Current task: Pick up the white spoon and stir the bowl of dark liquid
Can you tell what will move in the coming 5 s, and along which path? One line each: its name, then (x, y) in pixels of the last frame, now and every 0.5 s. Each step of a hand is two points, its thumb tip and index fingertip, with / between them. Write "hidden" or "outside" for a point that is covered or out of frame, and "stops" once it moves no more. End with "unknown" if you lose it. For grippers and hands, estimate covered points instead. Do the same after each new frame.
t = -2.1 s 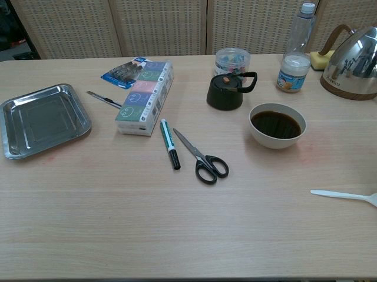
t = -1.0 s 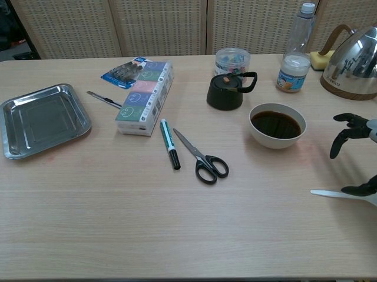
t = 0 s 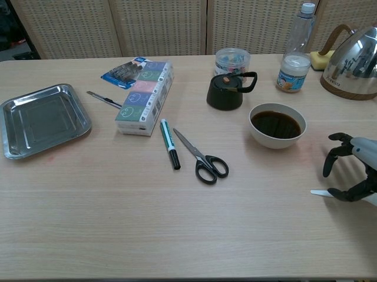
white plastic spoon: (352, 197) (352, 197) (352, 197) (351, 196) (351, 194) (355, 182) (361, 146) (340, 100) (294, 92) (259, 97) (252, 106)
five-fingered robot hand: (329, 190)/(325, 176) (325, 192)/(322, 180) (325, 196)/(320, 184) (325, 196)/(321, 187) (325, 197)/(323, 190) (331, 183)/(329, 176) (338, 143)/(335, 136) (319, 88)/(315, 82) (279, 78)/(275, 72) (243, 81)/(242, 76) (237, 91)/(235, 86)

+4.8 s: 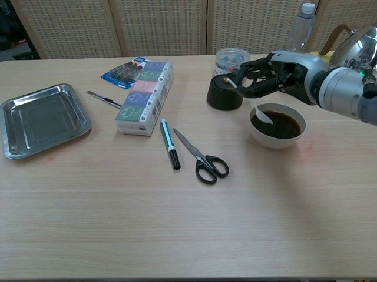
white plastic spoon: (252, 103) (252, 109) (254, 108) (266, 105) (280, 113) (264, 115) (272, 110) (273, 110) (265, 113) (277, 108) (281, 112)
five-fingered robot hand: (237, 89)/(235, 83) (236, 95)/(235, 89) (240, 96)/(239, 90) (252, 92)/(251, 88) (267, 101)/(266, 95) (251, 102)/(249, 97) (261, 97)/(259, 92) (262, 98)/(261, 93) (255, 100)/(253, 95) (267, 95)/(266, 89) (276, 101)/(273, 95)

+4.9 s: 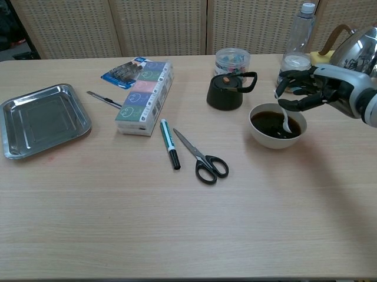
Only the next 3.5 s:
white plastic spoon: (284, 113) (267, 111) (272, 108) (280, 112) (270, 110) (282, 109) (270, 120) (267, 124)
five-fingered robot hand: (279, 101)/(277, 96) (261, 99)/(259, 94) (267, 96)/(266, 90) (275, 99)/(273, 93) (265, 97)/(263, 92) (277, 94)/(275, 89) (277, 97)/(273, 66) (331, 100)/(321, 34)

